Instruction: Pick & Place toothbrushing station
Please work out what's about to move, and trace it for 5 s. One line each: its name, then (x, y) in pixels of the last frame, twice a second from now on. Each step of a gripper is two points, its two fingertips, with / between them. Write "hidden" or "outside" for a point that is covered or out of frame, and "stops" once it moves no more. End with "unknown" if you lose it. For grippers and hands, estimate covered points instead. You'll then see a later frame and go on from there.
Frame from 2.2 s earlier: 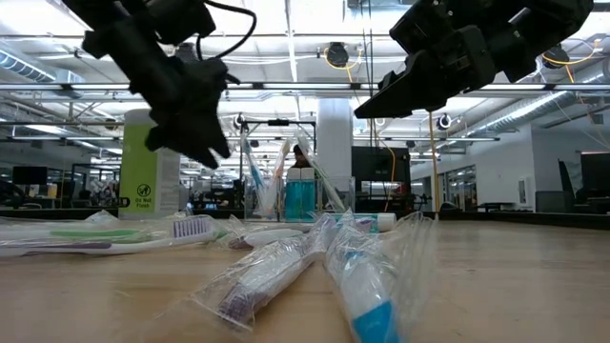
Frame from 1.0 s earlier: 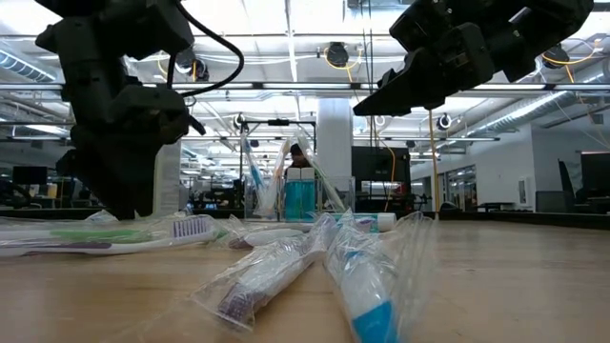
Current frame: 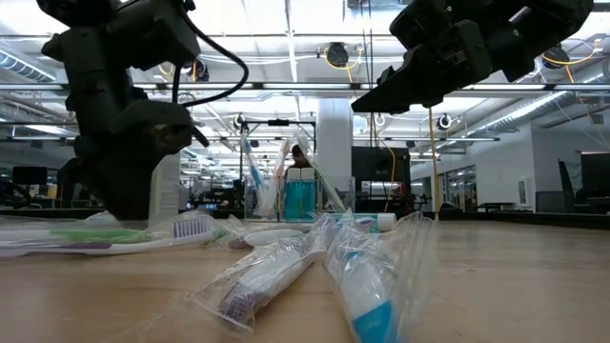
wrapped orange toothbrush: (148, 225) (201, 170) (254, 114) (307, 59) (318, 57) (316, 54) (315, 60) (321, 73) (326, 87) (332, 100) (340, 116)
robot's left gripper: (134, 242)/(136, 241) (187, 205)/(187, 205) (251, 145)/(251, 145) (321, 43)/(321, 43) (322, 41)/(322, 41) (324, 38)/(324, 38) (324, 38)/(324, 38) (318, 46)/(319, 45) (303, 61)/(314, 53) (302, 63)/(314, 55) (301, 69)/(313, 61)
robot's right gripper: (362, 103)/(355, 108) (362, 103)/(355, 108) (362, 102)/(355, 107) (348, 69)/(342, 76) (339, 32)/(335, 42) (336, 21)/(333, 32) (335, 26)/(335, 27) (334, 31)/(334, 31) (334, 55)/(334, 55) (343, 75)/(343, 75) (349, 97)/(350, 97)

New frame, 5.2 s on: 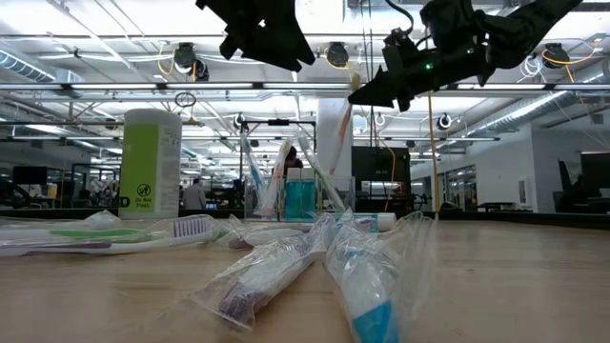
wrapped orange toothbrush: (343, 121) (349, 134) (352, 150) (348, 166) (346, 168) (345, 170) stops
robot's right gripper: (352, 99)/(352, 99) (355, 112)/(355, 113) (356, 124)/(356, 124) (351, 143)/(351, 143) (347, 144)/(349, 145) (346, 136)/(351, 141) (352, 131)/(358, 137) (351, 137)/(355, 143) (371, 158)/(370, 164) (393, 183)/(391, 184) (397, 200)/(397, 202)

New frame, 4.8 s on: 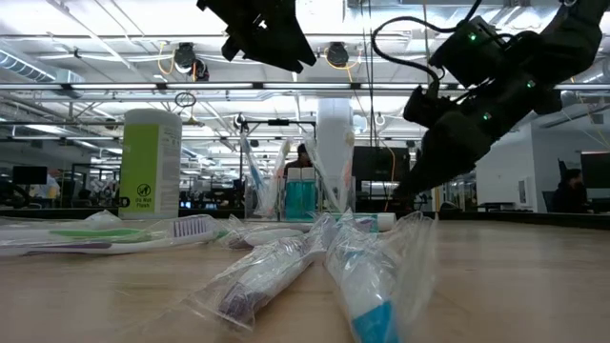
small blue mouthwash bottle: (362, 223) (362, 223) (362, 223) (362, 223) (362, 223) (359, 202) (355, 150) (354, 125) (352, 121) (351, 116) (348, 107)
robot's left gripper: (302, 70)/(314, 63) (302, 70)/(314, 62) (302, 70)/(314, 62) (302, 70)/(314, 62) (302, 70)/(314, 62) (302, 70)/(314, 62) (317, 69)/(327, 62) (332, 91)/(339, 100) (337, 100)/(344, 112) (346, 79)/(355, 97) (349, 91)/(354, 110)
robot's right gripper: (398, 194)/(398, 196) (395, 203)/(395, 204) (397, 215)/(397, 215) (391, 221)/(393, 221) (389, 228)/(390, 228) (390, 226)/(390, 226) (379, 156)/(380, 159) (382, 132)/(382, 136) (380, 128)/(380, 133) (378, 122)/(378, 127) (374, 111)/(373, 118)

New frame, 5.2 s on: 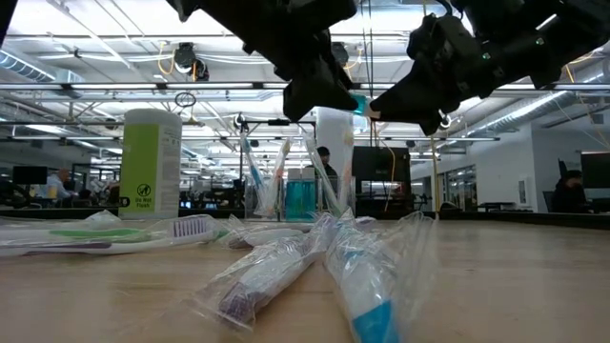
small blue mouthwash bottle: (347, 104) (346, 105) (344, 106) (344, 106) (338, 103) (326, 102) (312, 101) (305, 112) (299, 125) (302, 137) (306, 148)
robot's left gripper: (351, 85)/(356, 104) (351, 88)/(355, 108) (353, 98)/(354, 104) (351, 99)/(353, 105) (343, 99)/(345, 104) (335, 94)/(339, 97) (321, 95)/(325, 95) (308, 100)/(312, 97) (305, 120)/(309, 117) (308, 132)/(312, 130) (311, 143)/(315, 141)

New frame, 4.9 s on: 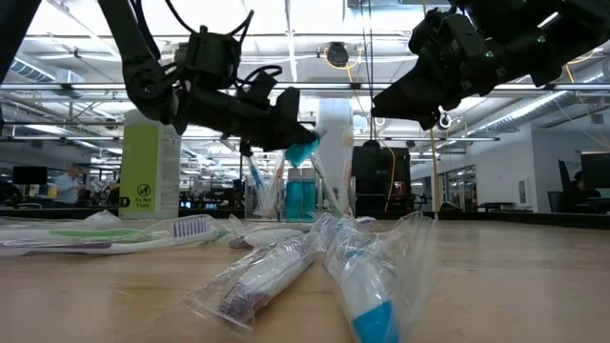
small blue mouthwash bottle: (305, 147) (308, 153) (307, 154) (309, 157) (315, 162) (317, 166) (312, 184) (311, 192) stops
robot's left gripper: (311, 140)/(315, 138) (313, 147)/(317, 145) (312, 148)/(316, 146) (313, 146)/(317, 144) (323, 157)/(327, 156) (323, 158)/(328, 156) (320, 159)/(331, 154) (320, 140)/(331, 133) (317, 120)/(327, 112) (295, 88)/(300, 70) (213, 126)/(215, 98)

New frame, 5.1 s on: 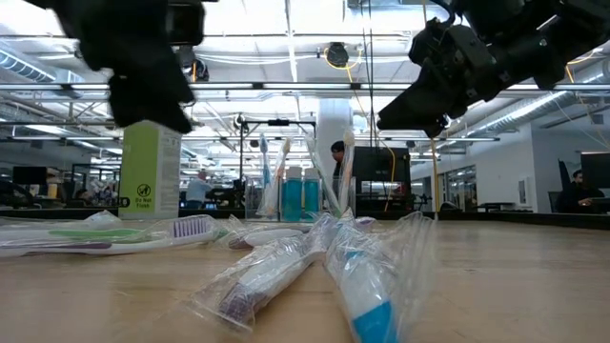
wrapped green toothbrush: (103, 233) (103, 233) (103, 233) (102, 234) (119, 221) (172, 166) (215, 95) (236, 62) (255, 56) (274, 76) (274, 78)
robot's left gripper: (188, 131)/(188, 101) (79, 168)/(78, 142) (41, 236)/(40, 219) (57, 247)/(60, 241) (74, 241)/(74, 240) (166, 171)/(167, 170) (209, 88)/(210, 87) (226, 82)/(226, 81) (247, 55)/(248, 54) (268, 85)/(269, 84) (272, 88)/(273, 86)

